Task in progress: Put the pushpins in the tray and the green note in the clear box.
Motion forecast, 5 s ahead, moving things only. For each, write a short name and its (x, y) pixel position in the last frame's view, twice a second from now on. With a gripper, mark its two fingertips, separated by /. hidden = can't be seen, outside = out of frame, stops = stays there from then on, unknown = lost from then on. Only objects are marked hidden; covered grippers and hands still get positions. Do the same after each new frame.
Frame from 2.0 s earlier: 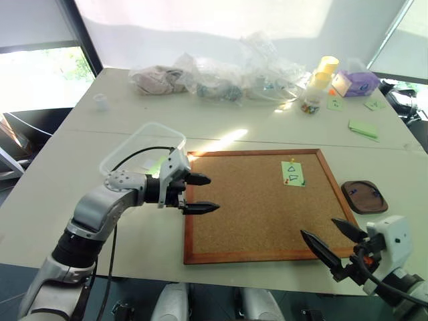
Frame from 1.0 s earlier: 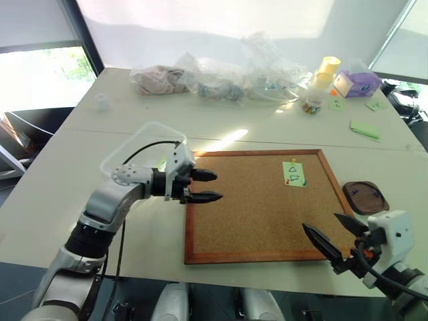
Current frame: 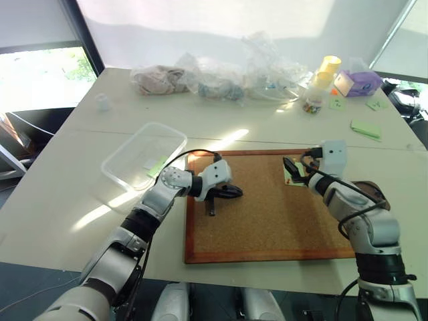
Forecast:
yellow pushpin: (294, 160) hidden hidden hidden hidden hidden hidden hidden (358, 187) hidden hidden
right gripper: (284, 157)/(310, 154) (289, 158)/(300, 157) (292, 159)/(296, 158) (294, 159)/(297, 159) (299, 151)/(302, 150) (358, 179)/(362, 178) (358, 181)/(365, 180) (357, 183)/(367, 183) (365, 181)/(388, 181) (306, 171)/(335, 171) (295, 177)/(320, 177)

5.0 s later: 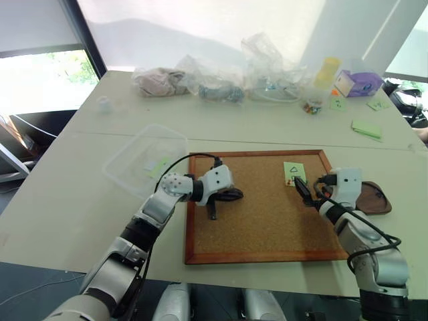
green pushpin: (306, 183) hidden hidden hidden hidden hidden hidden hidden (382, 197) stops
right gripper: (295, 177)/(320, 177) (304, 180)/(308, 180) (307, 179)/(310, 179) (327, 169)/(330, 169) (373, 185)/(377, 185) (369, 186)/(379, 186) (355, 182)/(380, 184) (335, 175)/(366, 181) (281, 173)/(309, 172) (277, 180)/(298, 179) (288, 179)/(292, 178)

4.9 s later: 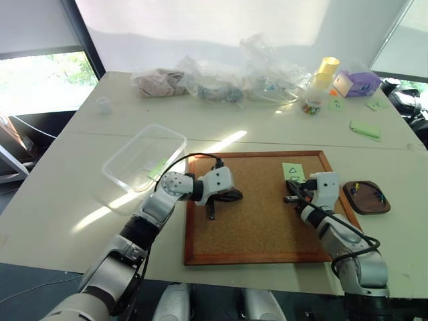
green note with drawn shapes: (294, 175) (301, 169) (301, 165) (302, 151) (292, 149) (282, 146) (275, 148) (277, 157) (279, 162) (277, 160) (244, 136)
left gripper: (243, 197)/(242, 194) (243, 197)/(242, 194) (251, 188)/(246, 177) (282, 138)/(278, 136) (288, 140)/(285, 138) (294, 141)/(292, 140) (287, 141)/(285, 139) (291, 151)/(289, 149) (293, 155)/(291, 153) (291, 153)/(289, 151) (257, 129)/(255, 128)
right gripper: (286, 181)/(290, 180) (294, 172)/(297, 171) (294, 168)/(297, 167) (292, 158)/(297, 156) (285, 157)/(290, 156) (278, 157)/(282, 156) (299, 146)/(303, 146) (354, 175)/(358, 175) (365, 185)/(368, 184) (362, 179)/(377, 179) (329, 163)/(359, 163)

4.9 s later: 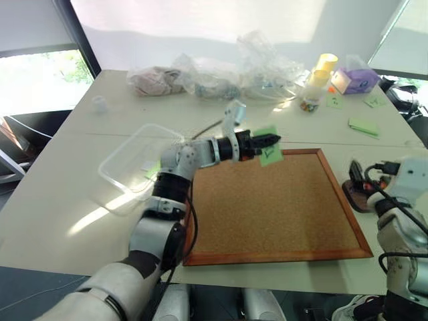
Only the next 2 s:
green note with drawn shapes: (268, 146) (146, 98) (140, 158) (151, 165) (155, 167)
left gripper: (281, 138)/(279, 136) (160, 96)/(158, 94) (150, 158)/(148, 156) (159, 155)/(148, 143) (163, 154)/(146, 138)
right gripper: (353, 160)/(384, 165) (234, 172)/(258, 156) (223, 185)/(245, 167) (234, 185)/(257, 168) (240, 185)/(263, 168)

